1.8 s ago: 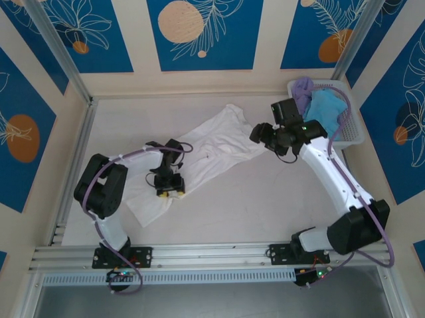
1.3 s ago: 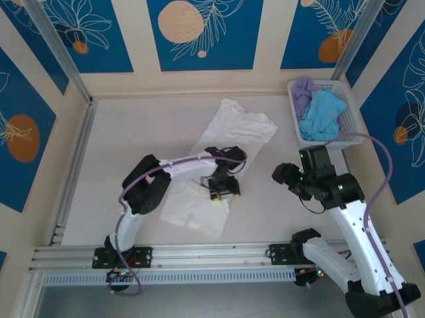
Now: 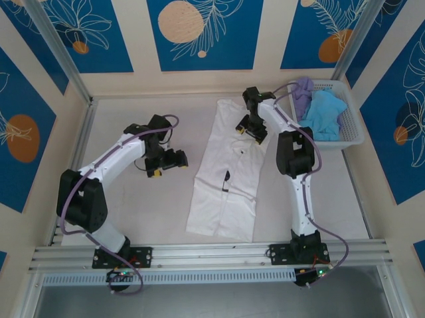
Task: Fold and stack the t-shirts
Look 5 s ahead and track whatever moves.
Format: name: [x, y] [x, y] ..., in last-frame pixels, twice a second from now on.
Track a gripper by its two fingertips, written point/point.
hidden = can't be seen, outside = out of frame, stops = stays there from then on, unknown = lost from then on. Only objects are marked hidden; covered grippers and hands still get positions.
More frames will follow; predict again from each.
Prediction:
white t-shirt: [228, 171] [225, 172] [216, 165] [215, 162] stops
robot's left gripper: [161, 174]/[183, 167] [154, 171]/[175, 163] [150, 174]/[171, 166] [152, 176]/[172, 167] [172, 192]/[185, 185] [176, 218]/[187, 211] [182, 224]/[193, 218] [184, 225]/[195, 221] [186, 225]/[190, 224] [192, 225]/[192, 225] [188, 225]/[196, 225]
robot's right gripper: [243, 133]/[256, 141] [229, 132]/[242, 137] [209, 118]/[222, 125] [215, 115]/[231, 124] [247, 162]/[263, 172] [252, 215]/[261, 222] [250, 218]/[258, 224] [248, 218]/[255, 221] [250, 219]/[255, 221] [257, 222]/[257, 222] [252, 219]/[260, 223]

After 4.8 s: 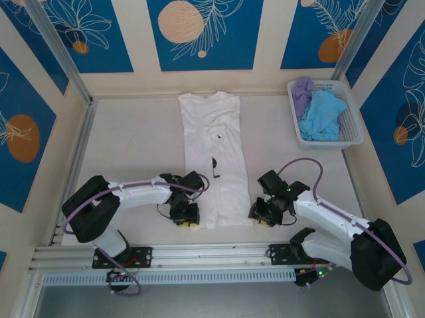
white t-shirt: [215, 161] [215, 161] [215, 162] [215, 165] [214, 166] [214, 154] [214, 144] [214, 142] [214, 141] [214, 141] [213, 146]
robot's left gripper: [189, 225]/[195, 225] [190, 225]/[197, 225] [189, 226]/[189, 226] [186, 227]/[186, 227] [182, 227]/[182, 227] [182, 185]/[182, 185] [185, 155]/[185, 155] [186, 145]/[186, 145] [176, 147]/[188, 138] [195, 164]/[202, 162] [190, 187]/[196, 186]
robot's right gripper: [252, 218]/[260, 221] [248, 221]/[256, 223] [253, 222]/[253, 222] [253, 226]/[253, 226] [252, 231]/[253, 232] [249, 182]/[249, 183] [242, 146]/[242, 147] [242, 144]/[243, 145] [241, 138]/[248, 145] [234, 164]/[237, 167] [230, 182]/[232, 183]

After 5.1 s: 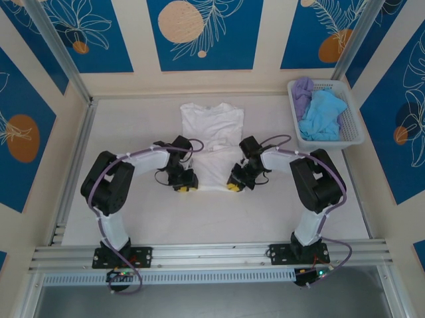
white t-shirt: [212, 148] [213, 166] [213, 170] [213, 170] [213, 170] [213, 170] [213, 170] [213, 170] [213, 170] [214, 172] [220, 176]
robot's left gripper: [187, 191]/[194, 190] [173, 208]/[181, 207] [189, 192]/[197, 189] [195, 181]/[203, 178] [191, 165]/[200, 161] [178, 160]/[187, 156] [205, 206]/[208, 206] [205, 214]/[207, 214] [183, 212]/[188, 212] [168, 210]/[176, 210] [168, 211]/[179, 208]
robot's right gripper: [229, 187]/[231, 189] [228, 212]/[230, 214] [228, 192]/[230, 193] [226, 180]/[227, 180] [230, 174]/[232, 175] [237, 177]/[243, 181] [228, 212]/[230, 213] [232, 217]/[234, 218] [233, 217]/[236, 218] [234, 214]/[242, 219] [245, 214]/[256, 221]

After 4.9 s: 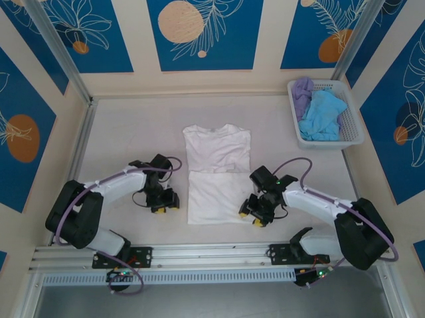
white t-shirt: [220, 176] [220, 176] [220, 176] [220, 176] [219, 178] [217, 185] [216, 185] [215, 173] [213, 164] [212, 159] [211, 155]
robot's left gripper: [165, 211]/[175, 209] [179, 219]/[190, 215] [185, 225]/[192, 221] [186, 225]/[190, 223] [185, 216]/[185, 216] [178, 229]/[178, 229] [178, 217]/[178, 217] [188, 158]/[188, 158] [192, 125]/[192, 125] [182, 115]/[189, 105] [200, 144]/[207, 141]
robot's right gripper: [243, 215]/[254, 222] [256, 216]/[264, 222] [256, 219]/[263, 223] [256, 220]/[260, 222] [256, 220]/[256, 221] [251, 236]/[251, 236] [251, 224]/[252, 224] [249, 167]/[249, 167] [241, 136]/[242, 137] [249, 125]/[257, 133] [223, 166]/[228, 170]

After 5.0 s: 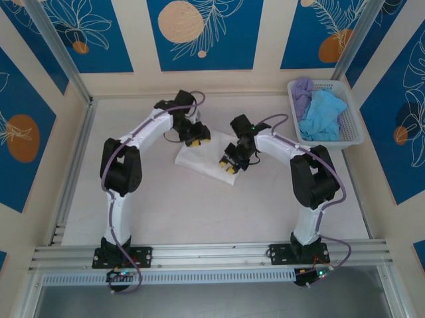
white t-shirt: [211, 155] [205, 167] [200, 180] [198, 182] [196, 178] [194, 177] [193, 175] [186, 165] [157, 141] [138, 128] [129, 124]
robot's left gripper: [200, 143]/[207, 140] [190, 179]/[197, 177] [175, 199]/[186, 196] [172, 174]/[177, 172] [163, 167]/[175, 160] [150, 162]/[167, 153] [156, 172]/[165, 169] [167, 151]/[167, 151] [133, 123]/[133, 123] [112, 113]/[113, 113] [101, 105]/[106, 104]
robot's right gripper: [223, 165]/[228, 169] [225, 185]/[228, 187] [226, 196]/[229, 198] [212, 160]/[214, 161] [220, 159]/[223, 160] [220, 153]/[230, 159] [239, 180]/[250, 186] [246, 178]/[257, 184] [253, 166]/[264, 174] [244, 157]/[254, 164] [237, 155]/[247, 161]

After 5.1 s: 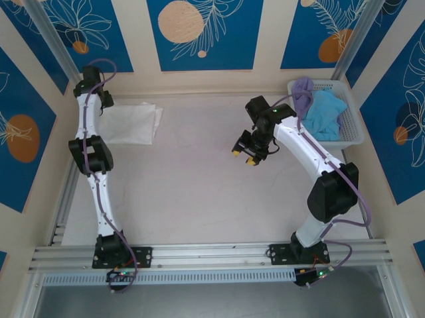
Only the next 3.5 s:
robot's left gripper: [97, 106]/[106, 104] [103, 107]/[123, 98] [165, 111]/[187, 106] [127, 142]/[152, 137] [112, 157]/[136, 153] [124, 151]/[147, 151] stops
robot's right gripper: [237, 155]/[247, 161] [241, 151]/[253, 158] [276, 147]/[295, 155] [282, 162]/[307, 171] [268, 172]/[291, 169] [265, 156]/[286, 155] [265, 150]/[286, 149] [271, 151]/[291, 150]

